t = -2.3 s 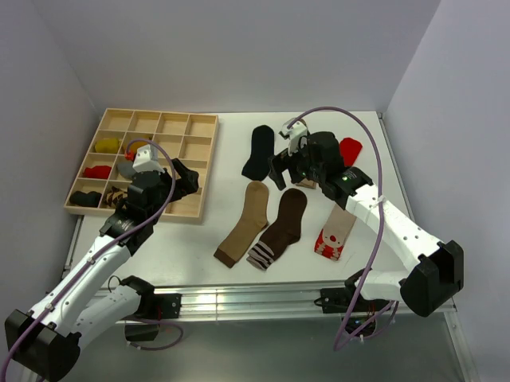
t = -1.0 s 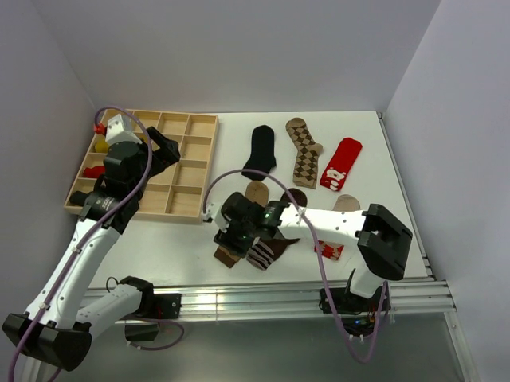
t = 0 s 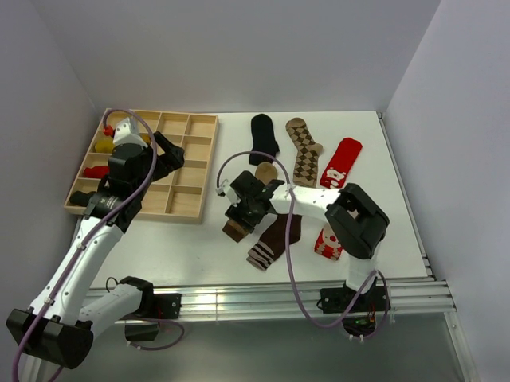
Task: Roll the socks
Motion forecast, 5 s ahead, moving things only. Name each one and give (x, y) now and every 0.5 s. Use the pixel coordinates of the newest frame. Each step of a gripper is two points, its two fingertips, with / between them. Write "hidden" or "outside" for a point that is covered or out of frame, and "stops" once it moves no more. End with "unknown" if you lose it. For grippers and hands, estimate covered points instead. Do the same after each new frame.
tan sock with brown cuff: (254, 203) (254, 202) (255, 200) (259, 199) (263, 200) (266, 197) (268, 195) stops
robot's left gripper: (158, 160)/(181, 149) (157, 160)/(180, 149) (157, 158)/(180, 147) (172, 167)/(188, 161) (219, 191)/(232, 194) (248, 211)/(260, 221) (258, 217)/(268, 227) (262, 221)/(270, 229) (264, 223)/(267, 226) (266, 223)/(266, 223) (251, 222)/(251, 222)
robot's right gripper: (245, 229)/(254, 215) (231, 241)/(237, 229) (233, 242)/(237, 232) (247, 227)/(248, 227) (262, 232)/(262, 232) (269, 227)/(269, 227) (272, 227)/(272, 227) (274, 226)/(274, 226) (275, 225)/(275, 225) (273, 221)/(277, 221) (274, 202)/(280, 199)

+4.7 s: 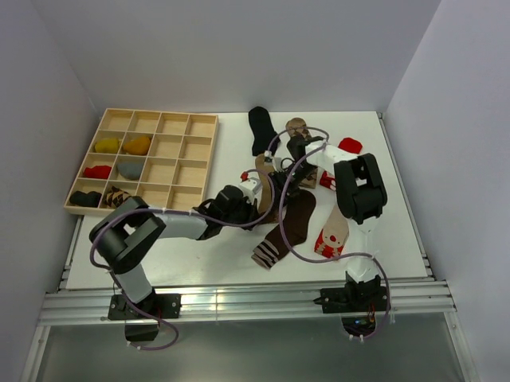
dark brown sock with striped cuff: (288, 229) (288, 229) (288, 229) (288, 229) (288, 231) (289, 231) (289, 231) (290, 231) (291, 231) (308, 233) (317, 233)
beige and red reindeer sock: (336, 228) (336, 228) (336, 228) (336, 228) (336, 228) (336, 228) (336, 228) (336, 228) (336, 228) (347, 229) (353, 231)
robot's left gripper: (261, 220)/(261, 220) (251, 225)/(251, 225) (267, 226)/(267, 226) (265, 227)/(265, 227) (267, 229)/(267, 229) (266, 229)/(266, 229) (265, 227)/(265, 227) (262, 226)/(262, 226) stops
robot's right gripper: (272, 210)/(278, 209) (280, 203)/(285, 199) (288, 203)/(293, 196) (283, 223)/(285, 213) (271, 230)/(271, 221) (272, 227)/(271, 218) (274, 228)/(272, 214) (278, 231)/(276, 217) (286, 226)/(285, 212) (305, 226)/(305, 212) (302, 215)/(302, 200)

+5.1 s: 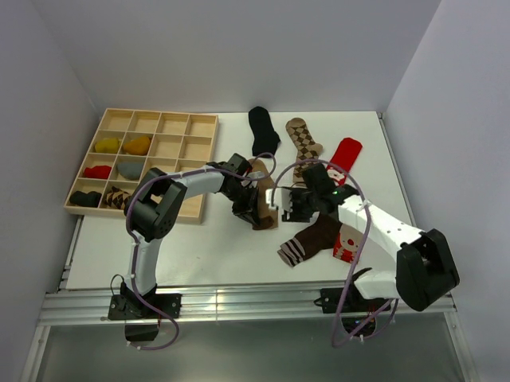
robot's left gripper: (258, 225)/(258, 225) (258, 225)/(258, 225) (258, 225)/(258, 225) (257, 225)/(258, 225) (256, 225)/(257, 225) (254, 227)/(254, 227) (252, 227)/(253, 227) (252, 227)/(253, 227) (252, 227)/(253, 227) (254, 224)/(259, 224) (247, 213)/(256, 213)
robot's right gripper: (290, 216)/(289, 201) (269, 233)/(266, 220) (267, 235)/(264, 224) (267, 227)/(265, 216) (271, 227)/(268, 213) (273, 226)/(269, 211) (268, 239)/(262, 225) (264, 236)/(258, 223) (263, 226)/(260, 217) (270, 219)/(270, 218) (278, 218)/(278, 217)

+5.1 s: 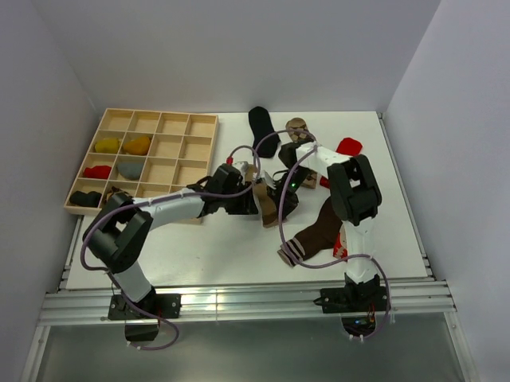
tan sock with brown cuff: (265, 196) (268, 194) (271, 193) (274, 192) (276, 193) (275, 198) (273, 200) (271, 202) (268, 204) (262, 205) (251, 205)
robot's left gripper: (249, 212)/(257, 212) (262, 205)/(273, 212) (274, 218)/(282, 227) (281, 220)/(284, 223) (285, 220)/(285, 221) (278, 220)/(279, 220) (275, 221)/(276, 221) (275, 222)/(275, 222) (273, 222)/(275, 221) (262, 229)/(264, 228) (247, 226)/(250, 226)
robot's right gripper: (280, 220)/(280, 219) (283, 223)/(283, 223) (286, 222)/(286, 222) (288, 221)/(288, 221) (287, 209)/(291, 205) (301, 202)/(306, 195) (289, 224)/(290, 209) (280, 225)/(279, 211) (279, 223)/(279, 221) (270, 231)/(270, 229) (255, 230)/(255, 228)

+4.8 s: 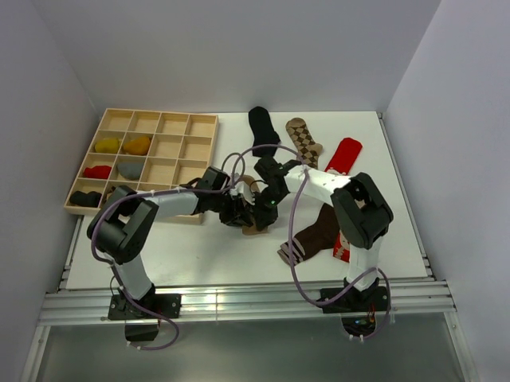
tan sock with brown cuff: (253, 205) (249, 205) (252, 206) (255, 208) (259, 208) (260, 209) (272, 214) (275, 218) (273, 218) (272, 218) (269, 216)
robot's left gripper: (250, 226)/(252, 225) (239, 223)/(246, 221) (239, 214)/(248, 214) (257, 223)/(266, 230) (262, 228)/(270, 237) (270, 229)/(271, 231) (277, 230)/(278, 231) (277, 235)/(278, 235) (276, 234)/(278, 234) (275, 234)/(277, 234) (270, 230)/(275, 230)
robot's right gripper: (258, 228)/(258, 227) (254, 227)/(254, 226) (265, 230)/(265, 230) (268, 233)/(269, 233) (271, 234)/(272, 233) (274, 231)/(278, 229) (296, 216)/(302, 210) (298, 229)/(302, 216) (286, 240)/(286, 225) (284, 238)/(284, 230) (282, 234)/(282, 230)

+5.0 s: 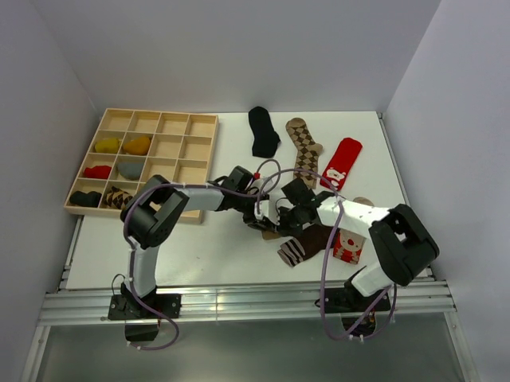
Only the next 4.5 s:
robot's left gripper: (271, 231)/(275, 231) (252, 220)/(259, 220) (270, 218)/(279, 225) (274, 225)/(281, 234) (279, 228)/(280, 230) (279, 231)/(280, 232) (276, 234)/(277, 234) (275, 235)/(276, 235) (272, 233)/(276, 233) (257, 219)/(264, 220)
robot's right gripper: (282, 234)/(282, 230) (288, 232)/(288, 229) (288, 233)/(288, 231) (288, 234)/(288, 232) (288, 231)/(291, 226) (302, 222)/(306, 210) (291, 242)/(290, 225) (286, 238)/(285, 222) (284, 232)/(284, 231) (286, 232)/(287, 230)

